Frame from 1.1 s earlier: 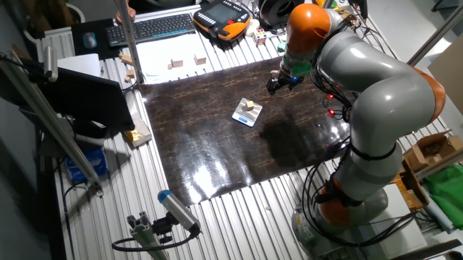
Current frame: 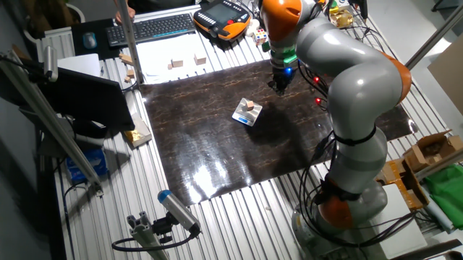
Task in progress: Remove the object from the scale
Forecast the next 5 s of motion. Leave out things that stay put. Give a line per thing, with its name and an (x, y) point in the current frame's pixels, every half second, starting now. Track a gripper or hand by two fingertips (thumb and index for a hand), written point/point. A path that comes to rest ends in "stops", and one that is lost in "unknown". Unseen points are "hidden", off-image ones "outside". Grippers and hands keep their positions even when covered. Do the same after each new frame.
black two-finger gripper: (271, 86)/(281, 95) (271, 86)/(281, 95) (271, 86)/(281, 95) (271, 86)/(281, 95) (271, 86)/(281, 95) (266, 86)/(278, 92) (256, 89)/(269, 88) (249, 94)/(263, 91) (244, 102)/(258, 98) (243, 108)/(258, 104) (244, 108)/(256, 105)

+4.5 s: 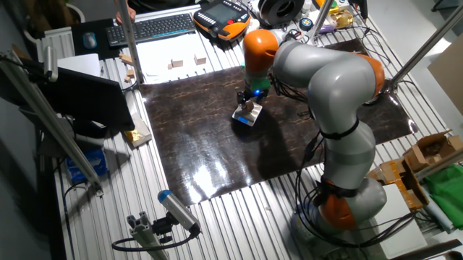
small wooden block: (250, 105) (249, 106) (249, 106) (251, 105) (261, 102) (272, 105) (273, 107) stops
black two-finger gripper: (243, 108)/(258, 104) (244, 108)/(256, 105) (245, 108)/(254, 105) (247, 106)/(255, 104) (258, 102)/(264, 102) (269, 104)/(275, 105) (270, 106)/(276, 108) (269, 108)/(277, 108) (267, 109)/(279, 107) (266, 106)/(278, 105) (264, 100)/(276, 101)
human hand: (133, 19)/(120, 24) (133, 19)/(120, 24) (133, 19)/(120, 24) (133, 19)/(120, 24) (133, 19)/(120, 24) (133, 19)/(120, 24) (133, 19)/(120, 24) (133, 19)/(120, 24) (133, 19)/(120, 24) (135, 18)/(124, 22) (139, 15)/(131, 19)

